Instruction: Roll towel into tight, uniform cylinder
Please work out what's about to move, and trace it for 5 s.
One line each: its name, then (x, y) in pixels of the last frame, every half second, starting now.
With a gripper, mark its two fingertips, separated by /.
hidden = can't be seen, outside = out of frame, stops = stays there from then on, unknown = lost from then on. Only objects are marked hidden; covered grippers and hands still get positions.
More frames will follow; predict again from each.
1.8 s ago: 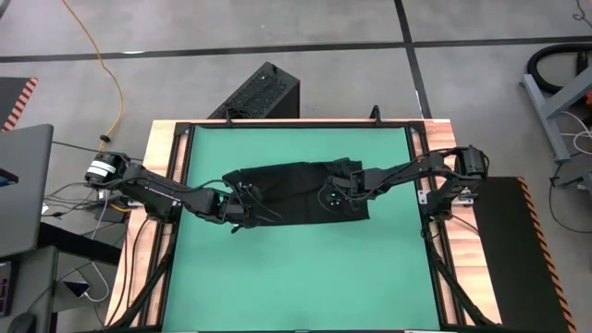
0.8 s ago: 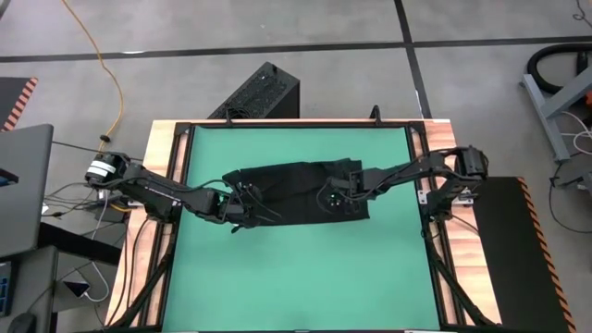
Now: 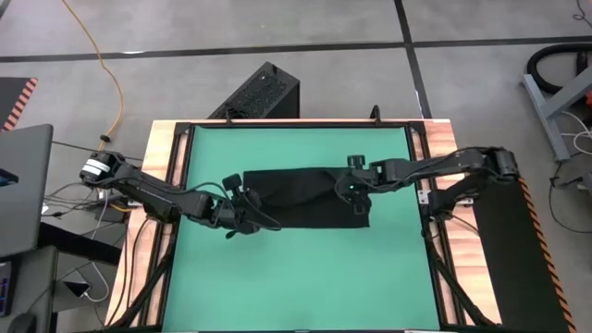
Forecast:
robot's right gripper: (345, 186)/(345, 186) (343, 187)/(343, 185) (345, 192)/(344, 183) (352, 194)/(350, 184) (350, 188)/(348, 181) (349, 182)/(349, 181) (351, 186)/(351, 186) (355, 205)/(355, 205) stops

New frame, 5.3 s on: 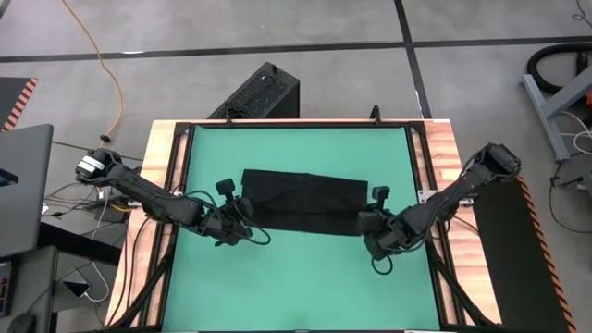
robot's left gripper: (256, 200)/(256, 200) (256, 200)/(256, 200) (260, 201)/(260, 201) (259, 202)/(259, 202) (259, 221)/(259, 221) (256, 238)/(256, 239) (257, 226)/(257, 230) (257, 224)/(257, 228) (260, 232)/(260, 236) (258, 195)/(259, 199) (259, 213)/(259, 216)
robot's right gripper: (358, 204)/(358, 204) (361, 201)/(361, 201) (362, 199)/(362, 199) (361, 204)/(361, 204) (363, 221)/(364, 220) (365, 233)/(366, 224) (360, 235)/(361, 223) (354, 239)/(354, 227) (357, 243)/(357, 231) (352, 228)/(353, 216) (352, 223)/(354, 211)

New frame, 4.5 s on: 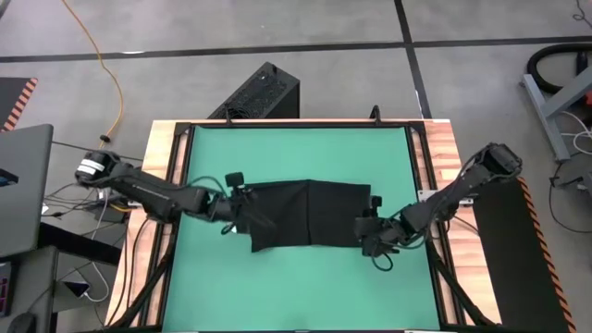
robot's left gripper: (258, 195)/(259, 199) (259, 213)/(259, 216) (247, 192)/(248, 194) (246, 187)/(251, 194) (246, 185)/(251, 191) (247, 186)/(252, 192) (246, 187)/(252, 193) (248, 188)/(251, 192) (255, 187)/(255, 187) (252, 174)/(252, 174) (246, 182)/(247, 182)

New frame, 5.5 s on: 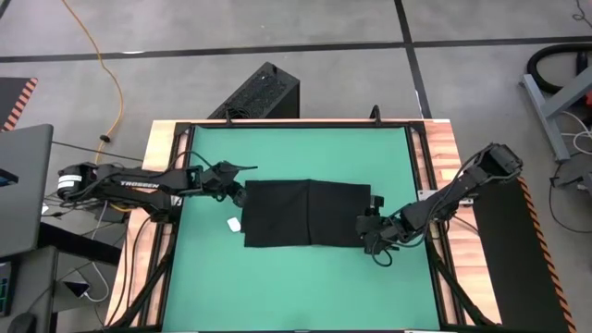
black towel with white tag: (306, 214) (306, 214) (306, 214) (306, 213) (304, 211) (299, 207) (296, 204) stops
robot's left gripper: (242, 184)/(248, 189) (243, 185)/(250, 190) (251, 191)/(257, 196) (257, 191)/(258, 192) (252, 179)/(252, 179) (247, 169)/(247, 169) stops
robot's right gripper: (355, 228)/(357, 217) (355, 228)/(356, 217) (355, 228)/(356, 217) (355, 228)/(357, 217) (355, 228)/(357, 217) (352, 221)/(354, 210) (348, 190)/(351, 180) (348, 185)/(350, 175) (349, 184)/(351, 174) (350, 184)/(350, 179) (349, 176)/(349, 175)

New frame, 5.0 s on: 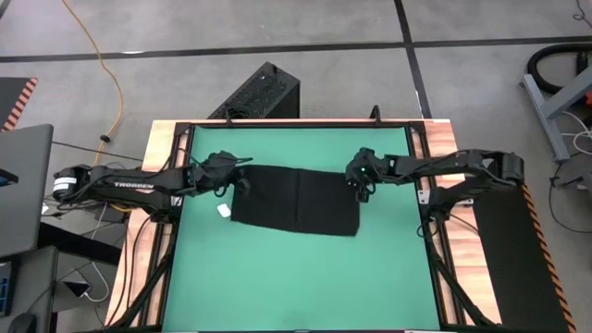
black towel with white tag: (296, 200) (299, 185) (300, 179) (301, 173) (302, 168) (302, 168) (303, 167) stops
robot's left gripper: (249, 167)/(249, 167) (241, 158)/(241, 158) (237, 157)/(237, 157) (244, 149)/(244, 149) (249, 145)/(249, 145) (248, 144)/(250, 146) (239, 138)/(245, 143) (251, 141)/(256, 146) (265, 140)/(271, 145) (274, 135)/(278, 141) (273, 137)/(277, 143)
robot's right gripper: (349, 176)/(349, 175) (359, 161)/(359, 161) (359, 160)/(359, 160) (359, 155)/(359, 155) (354, 147)/(354, 147) (356, 145)/(356, 145) (356, 145)/(356, 145) (360, 144)/(360, 143) (354, 138)/(360, 130) (351, 150)/(354, 140) (355, 148)/(357, 140)

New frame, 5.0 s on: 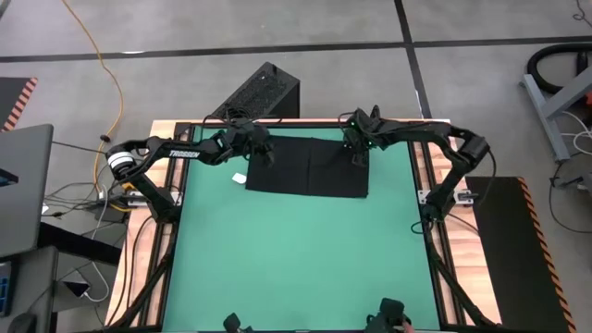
black towel with white tag: (308, 166) (316, 168) (311, 179) (296, 189) stops
robot's left gripper: (273, 137)/(277, 143) (284, 171)/(286, 176) (293, 205)/(294, 209) (287, 225)/(288, 229) (282, 233)/(283, 237) (277, 228)/(278, 232) (288, 227)/(289, 231) (289, 221)/(291, 227) stops
robot's right gripper: (355, 148)/(357, 140) (365, 149)/(365, 149) (366, 185)/(366, 185) (320, 213)/(320, 212) (342, 206)/(346, 202) (355, 199)/(361, 191) (360, 217)/(356, 208) (362, 208)/(358, 198) (354, 207)/(356, 197) (351, 209)/(355, 201) (349, 208)/(353, 200)

